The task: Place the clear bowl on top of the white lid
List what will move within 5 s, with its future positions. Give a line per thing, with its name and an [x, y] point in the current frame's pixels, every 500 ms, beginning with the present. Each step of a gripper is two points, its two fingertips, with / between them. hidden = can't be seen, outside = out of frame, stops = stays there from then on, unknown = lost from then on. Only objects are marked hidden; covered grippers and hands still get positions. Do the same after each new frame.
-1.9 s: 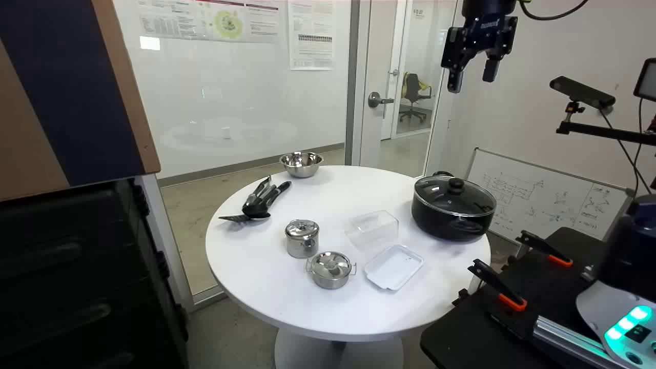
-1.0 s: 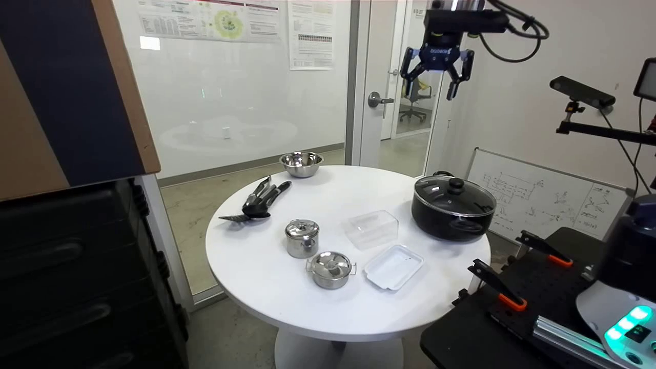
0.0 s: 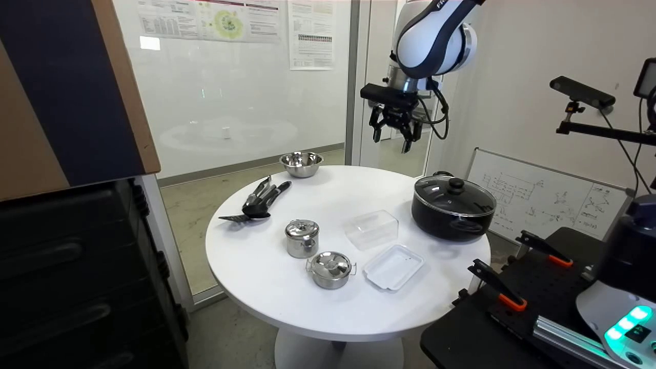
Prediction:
gripper: [403, 152]/[377, 142] [401, 169]/[376, 159] [397, 201]/[375, 189] [390, 215]/[372, 202] [384, 220]/[368, 207] [379, 220]/[365, 207] [379, 219]/[364, 206] [383, 223]/[368, 211] [384, 226]/[368, 214] stops

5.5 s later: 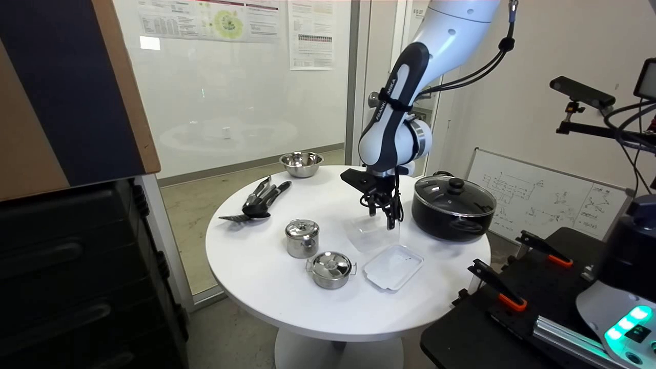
clear plastic bowl: [372, 231] [370, 229] [371, 222] [398, 229] [416, 239] [414, 244] [408, 248] [400, 254] [397, 256] stops
gripper: [390, 229]/[373, 216] [387, 228]/[372, 216] [387, 219]/[368, 208] [419, 224]/[392, 215] [437, 233]/[408, 224] [433, 236]/[403, 228] [429, 240]/[399, 232] [420, 244]/[392, 235] [416, 247]/[388, 237] stops

